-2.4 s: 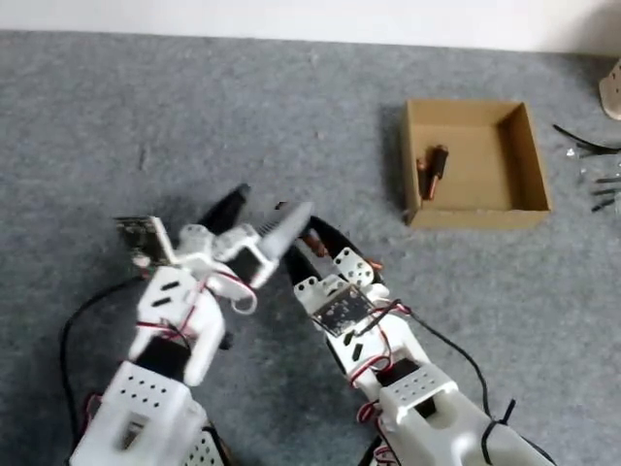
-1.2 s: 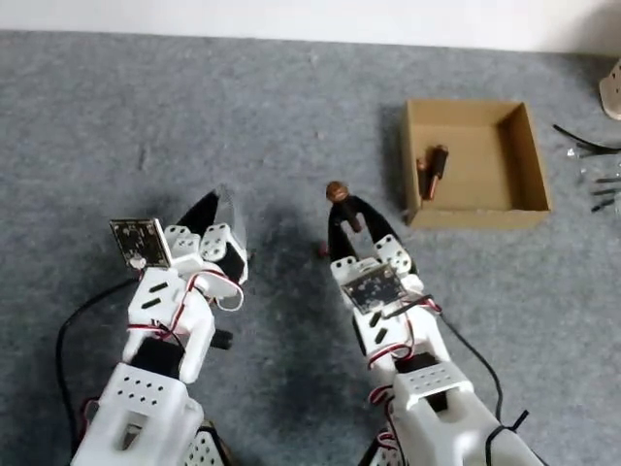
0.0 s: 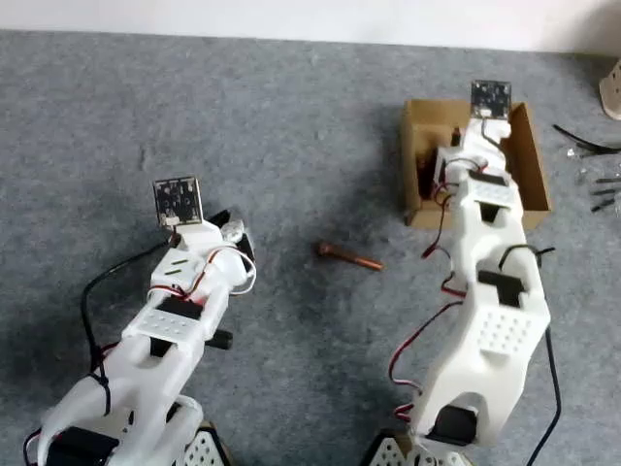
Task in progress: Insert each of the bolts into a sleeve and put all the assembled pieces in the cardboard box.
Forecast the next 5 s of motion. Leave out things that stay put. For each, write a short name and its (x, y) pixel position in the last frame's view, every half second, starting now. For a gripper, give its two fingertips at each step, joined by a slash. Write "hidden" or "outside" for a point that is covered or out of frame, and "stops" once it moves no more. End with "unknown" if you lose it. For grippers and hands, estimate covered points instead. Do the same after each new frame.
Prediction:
copper bolt: (456, 152) hidden (480, 171) stops
black sleeve: (212, 337) (212, 337) (212, 337) hidden hidden hidden hidden hidden hidden (338, 264) (370, 288)
left gripper: (226, 212)/(235, 219) (226, 212)/(235, 219) (186, 201)/(198, 208) (124, 202)/(137, 205) (64, 214)/(76, 211) (40, 221)/(50, 216) (40, 221)/(50, 216) (40, 221)/(50, 216) (64, 220)/(76, 216) (173, 225)/(192, 229) (219, 263)/(244, 277)
right gripper: (446, 151)/(466, 149) (462, 153)/(490, 158) (418, 167)/(448, 165) (329, 217)/(353, 204) (237, 287)/(256, 266) (198, 329)/(214, 303) (202, 350)/(212, 323) (205, 337)/(213, 319) (230, 291)/(243, 275) (329, 267)/(348, 256) (360, 289)/(380, 280)

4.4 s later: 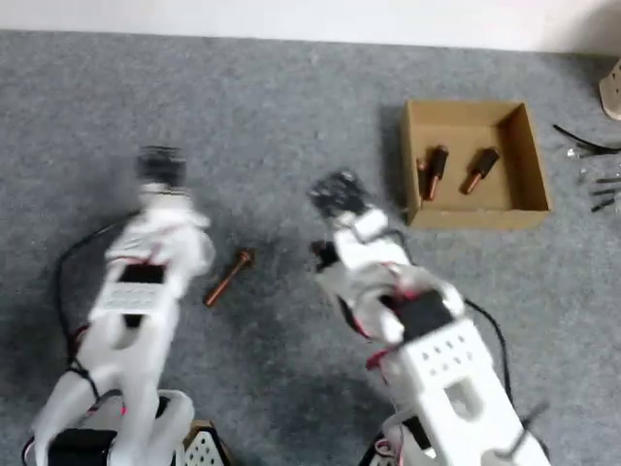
copper bolt: (228, 277) hidden hidden hidden hidden (199, 263) (195, 257) (191, 250) (200, 235) (234, 222) (228, 183)
black sleeve: (330, 258) (371, 287) (369, 289) (369, 289) (369, 289) (371, 288) (377, 284) (383, 280) (383, 277) (379, 262) (354, 239)
left gripper: (161, 216)/(179, 217) (219, 262)/(244, 277) (218, 266)/(240, 279) (206, 265)/(223, 272) (193, 260)/(208, 264) (194, 256)/(207, 259) (190, 249)/(203, 251) (186, 242)/(199, 244) (197, 223)/(210, 227) (231, 210)/(246, 216) (215, 180)/(239, 182)
right gripper: (321, 262)/(340, 249) (360, 288)/(380, 280) (359, 290)/(379, 281) (358, 291)/(378, 282) (358, 291)/(378, 282) (360, 290)/(381, 280) (366, 286)/(387, 278) (372, 282)/(393, 275) (372, 279)/(393, 273) (368, 264)/(390, 258) (342, 239)/(365, 230)

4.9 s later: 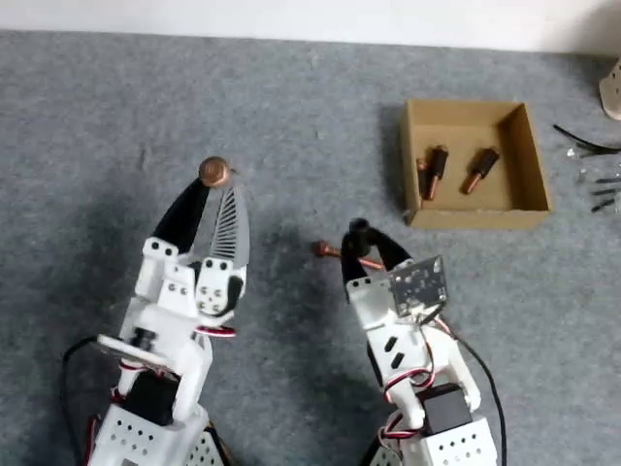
copper bolt: (219, 179) (261, 202) (286, 217) (287, 222) (289, 225) (287, 229) (293, 236) (297, 239) (282, 233) (278, 230) (277, 228)
black sleeve: (359, 237) (332, 248) (316, 255) (318, 255) (320, 258) (316, 263) (311, 279) (312, 281) (312, 274) (312, 270) (312, 269)
left gripper: (208, 177)/(232, 179) (245, 194)/(266, 194) (267, 206)/(287, 206) (268, 210)/(288, 210) (271, 214)/(290, 214) (270, 215)/(289, 216) (277, 222)/(293, 223) (280, 226)/(296, 226) (267, 219)/(282, 218) (264, 216)/(278, 216) (263, 214)/(278, 214)
right gripper: (347, 236)/(371, 228) (319, 249)/(340, 237) (302, 257)/(323, 242) (304, 258)/(325, 242) (306, 260)/(327, 245) (303, 265)/(323, 250) (299, 279)/(320, 264) (299, 281)/(320, 265) (299, 276)/(320, 260) stops

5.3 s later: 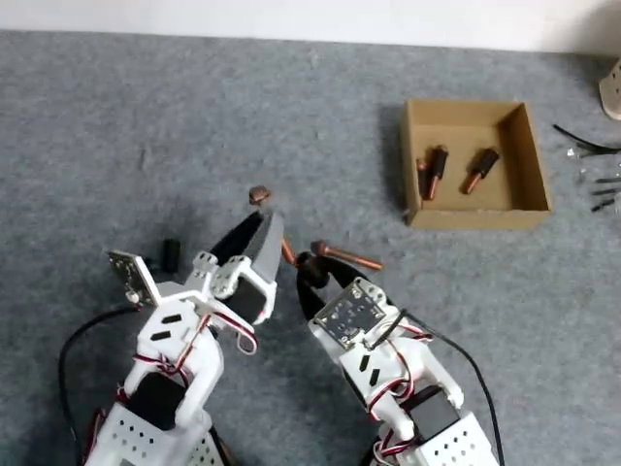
copper bolt: (274, 225) (284, 230) (278, 222) (267, 210) (278, 220) (298, 229) (319, 237) (344, 238) (382, 214) (421, 199) (467, 150)
black sleeve: (311, 269) (313, 273) (309, 269) (303, 263) (301, 258) (312, 253) (322, 247) (340, 238) (382, 216) (408, 209) hidden
left gripper: (260, 211)/(276, 211) (271, 215)/(286, 216) (262, 207)/(279, 207) (249, 197)/(268, 195) (261, 208)/(278, 208) (255, 206)/(287, 209) (249, 204)/(296, 211) (241, 204)/(290, 214) (230, 211)/(240, 218) (230, 217)/(238, 222) (229, 217)/(237, 222)
right gripper: (300, 272)/(320, 257) (301, 275)/(321, 261) (297, 271)/(317, 256) (290, 266)/(311, 250) (288, 261)/(310, 246) (298, 253)/(320, 239) (307, 245)/(330, 232) (323, 234)/(347, 222) (365, 211)/(392, 202) (404, 192)/(430, 189) (448, 154)/(469, 156)

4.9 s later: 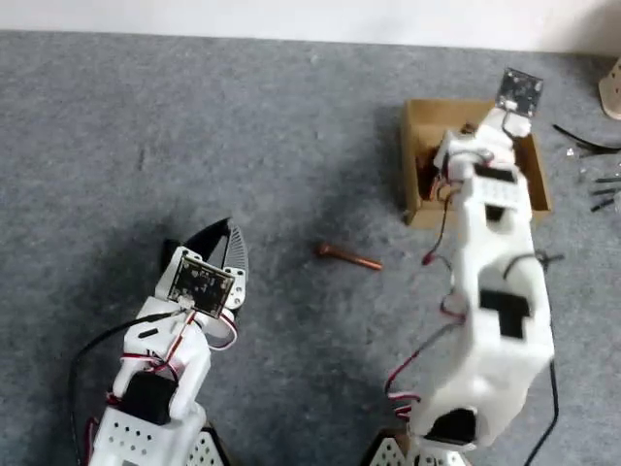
copper bolt: (467, 149) (466, 155) (466, 161) (466, 167) stops
copper bolt: (347, 256) (347, 256) (347, 256) (347, 256) hidden (357, 265) (369, 249) hidden hidden hidden hidden
left gripper: (230, 217)/(238, 222) (226, 217)/(234, 221) (222, 216)/(229, 220) (218, 216)/(225, 219) (218, 216)/(225, 219) (218, 216)/(225, 219) (213, 215)/(219, 218) (181, 213)/(190, 217) (156, 216)/(169, 220) (157, 235)/(182, 236) (157, 247)/(184, 248)
right gripper: (456, 147)/(477, 150) (416, 186)/(435, 180) (375, 225)/(393, 209) (335, 264)/(350, 239) (340, 262)/(348, 249) (347, 267)/(357, 255) (360, 248)/(372, 239) (362, 269)/(373, 260) (363, 286)/(375, 278) stops

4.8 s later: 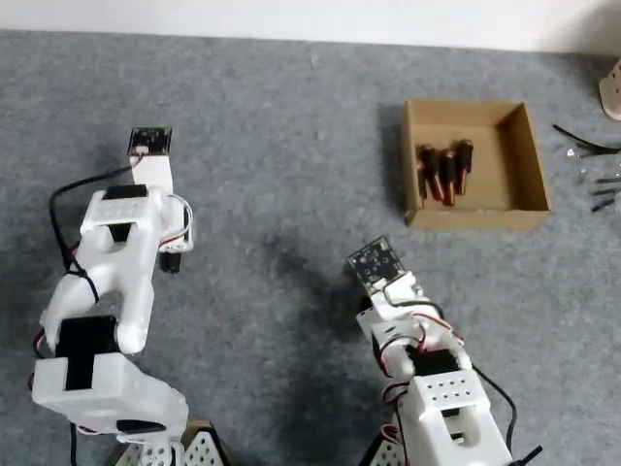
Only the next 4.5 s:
black sleeve: (170, 255) (170, 255) (170, 255) hidden hidden hidden hidden hidden hidden (334, 294)
left gripper: (157, 245)/(185, 246) (157, 251)/(183, 253) (158, 254)/(181, 256) (162, 254)/(181, 255) (200, 261)/(219, 266) (261, 275)/(276, 289) (303, 283)/(316, 299) (326, 285)/(339, 303) (297, 272)/(317, 295) (232, 243)/(258, 262)
right gripper: (365, 288)/(376, 280) (365, 289)/(377, 280) (366, 289)/(377, 281) (366, 289)/(377, 281) (370, 287)/(382, 279) (371, 286)/(382, 279) (389, 280)/(401, 275) (401, 277)/(414, 273) stops

